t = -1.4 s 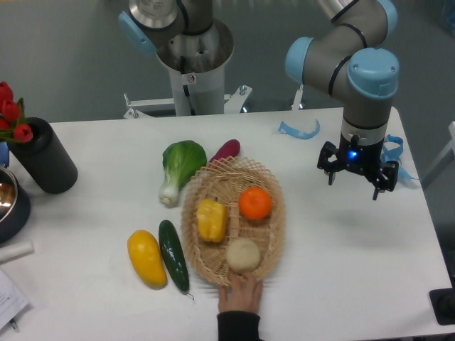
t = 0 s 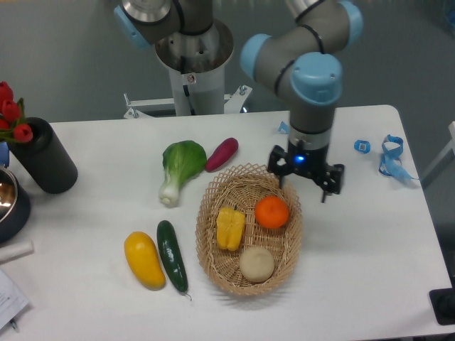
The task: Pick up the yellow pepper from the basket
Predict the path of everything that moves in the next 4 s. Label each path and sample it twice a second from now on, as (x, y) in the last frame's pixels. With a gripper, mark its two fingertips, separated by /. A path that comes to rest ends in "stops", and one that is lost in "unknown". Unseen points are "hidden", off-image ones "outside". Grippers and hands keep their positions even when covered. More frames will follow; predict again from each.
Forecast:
yellow bell pepper: (230, 228) (230, 228) (230, 228) (230, 228) (230, 228) (229, 229) (231, 232) (262, 233) (318, 210)
gripper: (322, 200)/(283, 187) (277, 208)/(238, 197) (252, 233)/(214, 222) (250, 237)/(212, 227) (250, 240)/(212, 230) (245, 243)/(215, 235) (236, 244)/(226, 242) (270, 243)/(258, 241) (318, 222)/(306, 220)

